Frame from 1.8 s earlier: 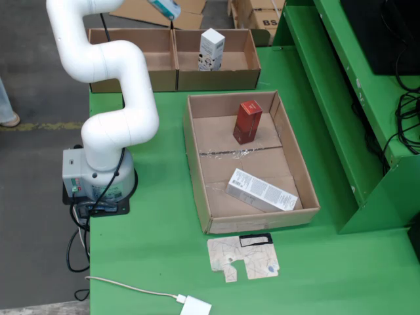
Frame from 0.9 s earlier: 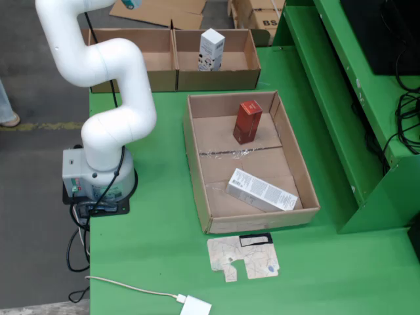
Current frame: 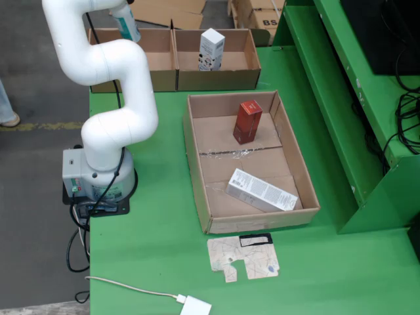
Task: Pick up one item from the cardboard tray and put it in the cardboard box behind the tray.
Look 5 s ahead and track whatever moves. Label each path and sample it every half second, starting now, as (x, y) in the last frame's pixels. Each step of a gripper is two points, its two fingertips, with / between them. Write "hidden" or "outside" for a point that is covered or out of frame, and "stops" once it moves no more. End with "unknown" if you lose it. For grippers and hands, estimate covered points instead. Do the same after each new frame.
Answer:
white bottle with teal label: (126, 23) (123, 29) (137, 22) (149, 19) (145, 25) (139, 35) (138, 39) (138, 42) (139, 46) (139, 51) (138, 53)
black two-finger gripper: (108, 10)/(131, 3) (104, 16)/(129, 11) (116, 11)/(139, 3) (129, 9)/(150, 0) (126, 14)/(149, 7) (121, 22)/(145, 17) (121, 28)/(145, 23) (121, 30)/(146, 26) (123, 36)/(146, 32) (123, 41)/(147, 38) (122, 45)/(147, 44)

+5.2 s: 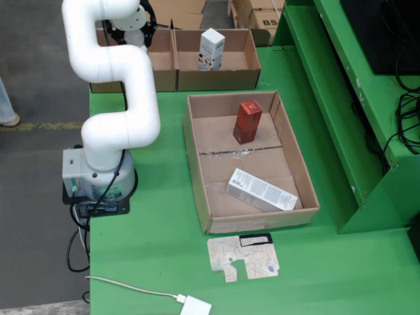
black two-finger gripper: (122, 46)/(148, 46) (122, 48)/(148, 50) (121, 49)/(148, 51) (121, 49)/(148, 51) (119, 49)/(151, 50) (113, 49)/(157, 47) (108, 47)/(161, 43) (108, 47)/(161, 43) (108, 47)/(161, 43) (108, 47)/(161, 45) (110, 44)/(163, 39)

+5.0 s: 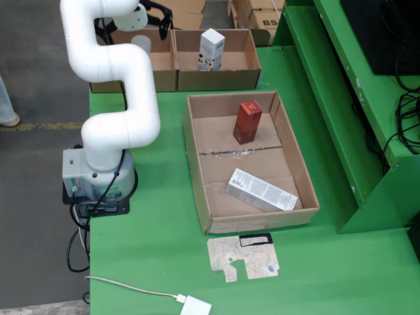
black two-finger gripper: (110, 44)/(163, 39) (112, 25)/(164, 15) (113, 12)/(165, 2) outside (114, 17)/(168, 18) (118, 36)/(174, 44) (123, 64)/(179, 71) (123, 85)/(178, 94) (118, 96)/(169, 108) (123, 88)/(180, 114) (127, 92)/(186, 123)

